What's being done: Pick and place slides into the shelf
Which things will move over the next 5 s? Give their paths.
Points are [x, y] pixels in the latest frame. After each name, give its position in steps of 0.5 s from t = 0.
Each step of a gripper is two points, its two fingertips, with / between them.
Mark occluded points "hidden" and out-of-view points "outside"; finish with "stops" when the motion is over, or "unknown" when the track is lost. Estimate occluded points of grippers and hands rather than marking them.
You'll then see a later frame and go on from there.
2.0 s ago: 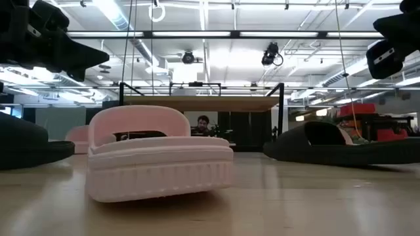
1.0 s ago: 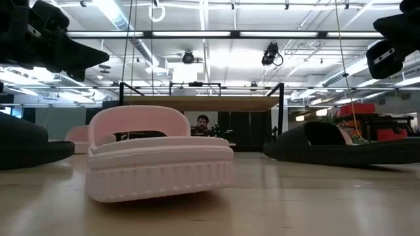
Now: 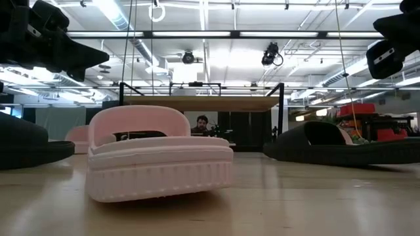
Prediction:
robot's left gripper: [108, 58]/[107, 57] [108, 56]/[107, 55] [108, 58]/[107, 56] [106, 61]/[104, 59] [101, 60]/[101, 60] [83, 49]/[82, 48] [107, 26]/[107, 25] [97, 23]/[96, 26] [90, 55]/[84, 60] [95, 86]/[89, 90] [96, 105]/[90, 109]

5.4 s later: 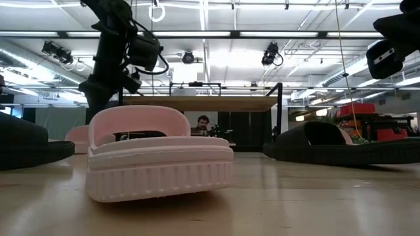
robot's left gripper: [100, 115]/[95, 119] [80, 100]/[74, 103] [55, 82]/[54, 85] [77, 101]/[79, 102] [67, 104]/[70, 105] [82, 112]/[85, 111] [85, 111]/[82, 113] [99, 109]/[102, 110] [108, 105]/[117, 103] [108, 106]/[118, 103] [118, 102]/[126, 97]

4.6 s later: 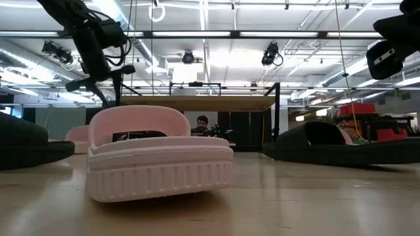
robot's left gripper: [110, 106]/[120, 102] [117, 102]/[125, 97] [110, 101]/[118, 97] [88, 112]/[96, 110] [90, 120]/[96, 117] [94, 117]/[100, 114] [65, 116]/[72, 115] [69, 117]/[79, 115] [70, 117]/[84, 115] [62, 124]/[76, 123] [80, 118]/[91, 114]

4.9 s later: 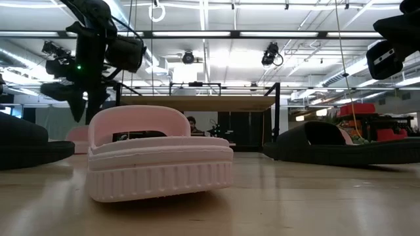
pink slide sandal: [89, 142] [89, 142] [89, 142] [89, 142] [89, 142] [89, 142] [89, 142] [89, 137] [89, 129] [93, 111] [109, 88]
robot's left gripper: [78, 120]/[90, 117] [86, 133]/[93, 125] [76, 133]/[85, 125] [81, 131]/[89, 124] [77, 137]/[86, 130] [85, 138]/[93, 130] [85, 136]/[90, 132] [98, 127]/[99, 126] [100, 120]/[100, 119] [96, 95]/[96, 94] [96, 70]/[95, 69]

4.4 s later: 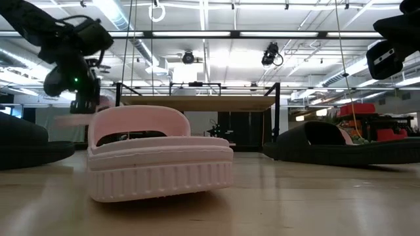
pink slide sandal: [89, 116] [106, 93] [122, 69] [138, 46] [165, 58] [161, 73] [166, 83] [168, 90] [169, 91] stops
robot's left gripper: [98, 102]/[98, 101] [91, 75]/[91, 75] [106, 41]/[105, 41] [135, 34]/[134, 33] [167, 46]/[167, 45] [161, 68]/[161, 67] [168, 76]/[169, 75] [171, 86]/[171, 85] [169, 89]/[170, 84] [182, 84]/[183, 76] [177, 87]/[178, 82]

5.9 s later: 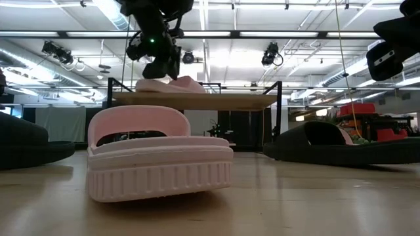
robot's left gripper: [176, 79]/[178, 74] [166, 68]/[170, 63] [157, 67]/[163, 66] [162, 64]/[168, 64] [164, 61]/[167, 64] [163, 52]/[169, 55] [167, 50]/[172, 53] [170, 50]/[172, 54] [177, 63]/[175, 68] [181, 73]/[180, 77] [188, 83]/[187, 86]
robot's right gripper: [378, 27]/[376, 29] [378, 28]/[377, 29] [378, 28]/[377, 29] [378, 28]/[377, 29] [378, 28]/[376, 29] outside [346, 23]/[345, 23] [343, 28]/[343, 28] [343, 34]/[342, 34] stops

